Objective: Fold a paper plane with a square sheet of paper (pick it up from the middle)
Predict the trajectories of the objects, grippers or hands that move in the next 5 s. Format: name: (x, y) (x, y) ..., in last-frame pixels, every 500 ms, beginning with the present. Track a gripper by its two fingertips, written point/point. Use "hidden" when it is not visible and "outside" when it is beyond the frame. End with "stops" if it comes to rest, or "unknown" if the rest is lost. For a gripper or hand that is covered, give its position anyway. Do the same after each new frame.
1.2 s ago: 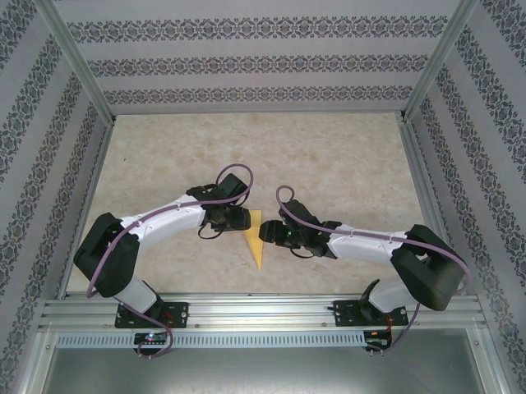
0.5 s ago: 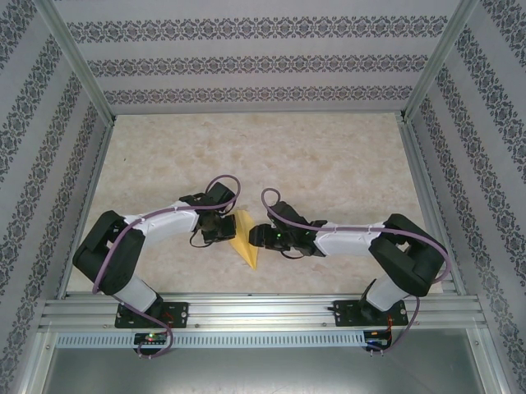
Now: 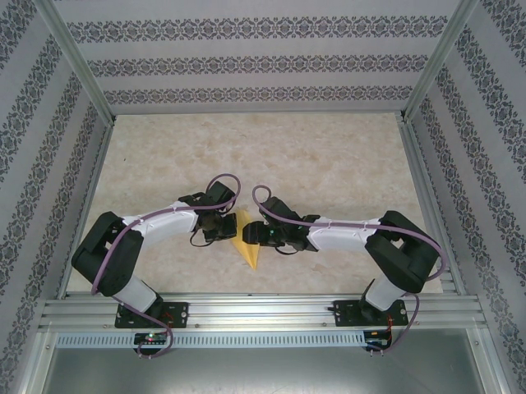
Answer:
yellow paper plane: (244, 236) (244, 236) (244, 236) (248, 231) (258, 218) (266, 208) stops
robot's left gripper: (231, 235)/(232, 235) (232, 235)/(232, 235) (232, 235)/(232, 235) (232, 234)/(233, 234) (213, 220)/(226, 217) (202, 224)/(216, 220) (202, 224)/(216, 220) (193, 222)/(210, 217) (157, 209)/(189, 201) (137, 202)/(167, 193) (142, 195)/(172, 191)
robot's right gripper: (245, 237)/(257, 238) (244, 242)/(257, 243) (242, 246)/(248, 246) (246, 244)/(247, 244) (266, 211)/(268, 211) (266, 218)/(270, 217) (263, 219)/(271, 218) (262, 189)/(284, 188) (350, 185)/(381, 195) (344, 177)/(373, 179) (350, 176)/(378, 180)

